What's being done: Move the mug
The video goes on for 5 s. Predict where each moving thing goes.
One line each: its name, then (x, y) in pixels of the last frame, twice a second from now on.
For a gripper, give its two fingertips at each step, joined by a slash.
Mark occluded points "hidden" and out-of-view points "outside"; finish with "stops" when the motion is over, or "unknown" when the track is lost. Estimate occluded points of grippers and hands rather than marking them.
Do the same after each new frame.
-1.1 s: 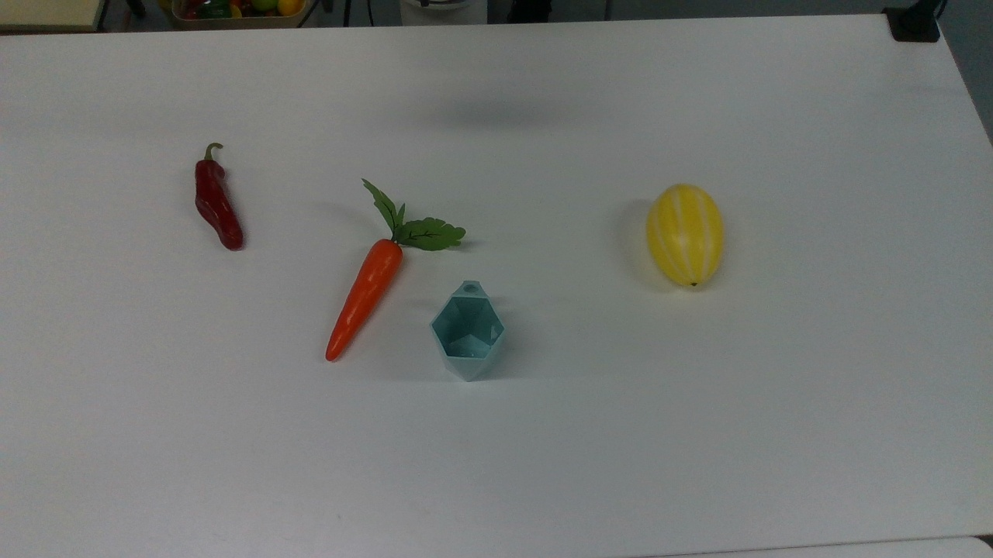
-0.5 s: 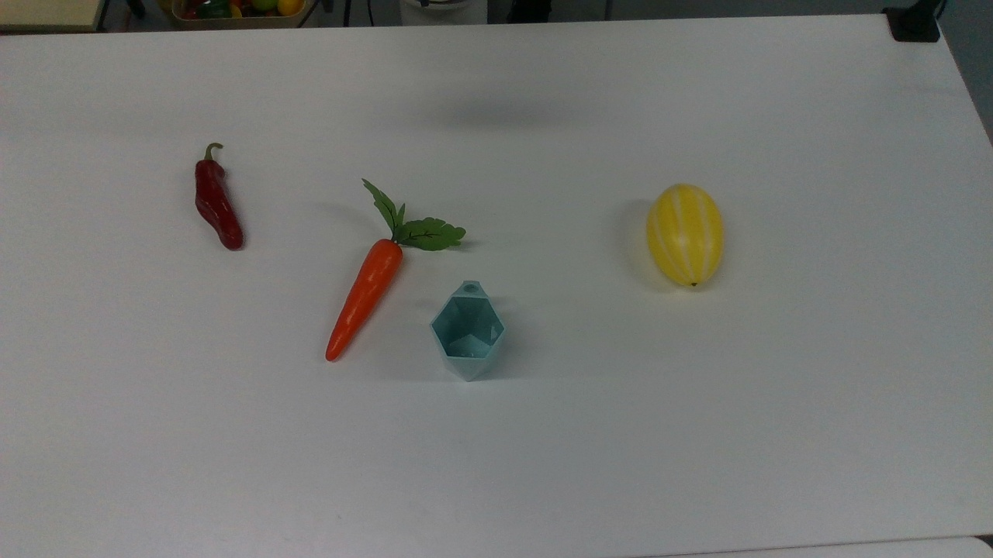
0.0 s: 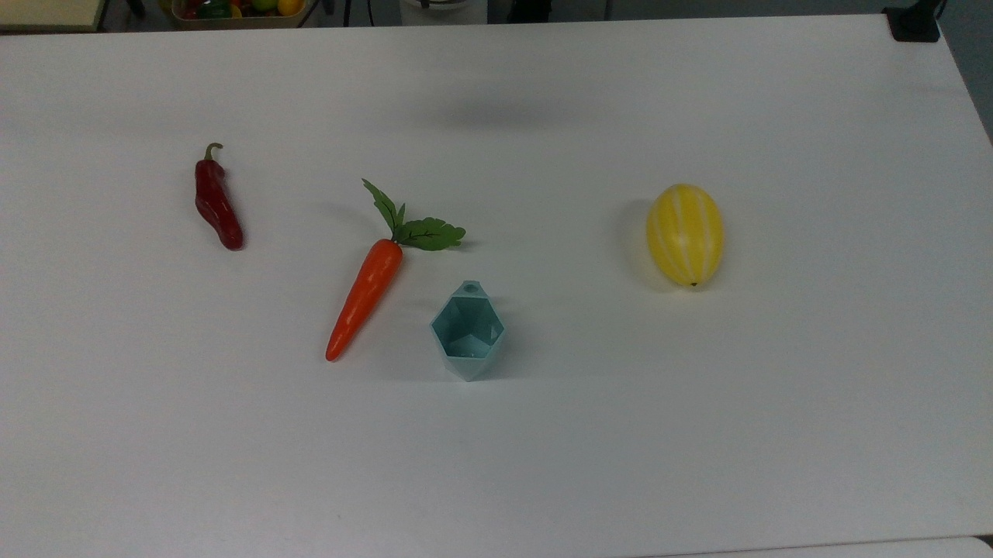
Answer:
teal hexagonal mug: (469, 332) (469, 332) (469, 332) (469, 332) (469, 332) (469, 332) (469, 332) (469, 332) (467, 332) (463, 332) (454, 307)
gripper: (334, 12)/(420, 5) (332, 26)/(419, 22) (352, 81)/(437, 81) (379, 148)/(460, 147) (394, 192)/(471, 191) (419, 238)/(479, 237) (442, 265)/(494, 262) (443, 290)/(493, 289) (456, 298)/(479, 298) (458, 298)/(477, 298) (453, 283)/(474, 283)

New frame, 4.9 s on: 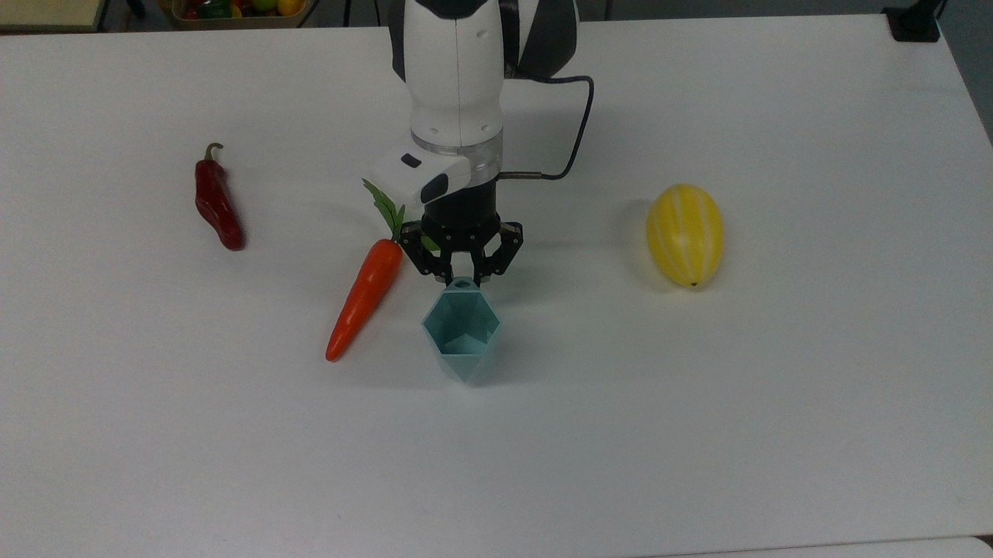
teal hexagonal mug: (462, 332) (431, 241) (396, 127) (377, 73) (376, 83) (387, 116) (393, 121) stops
gripper: (456, 295)/(477, 295) (427, 206)/(450, 207) (383, 78)/(407, 78) (363, 39)/(384, 36) (364, 56)/(382, 53) (378, 91)/(395, 87) (381, 95)/(399, 92) (365, 99)/(417, 89) (348, 51)/(415, 35) outside outside

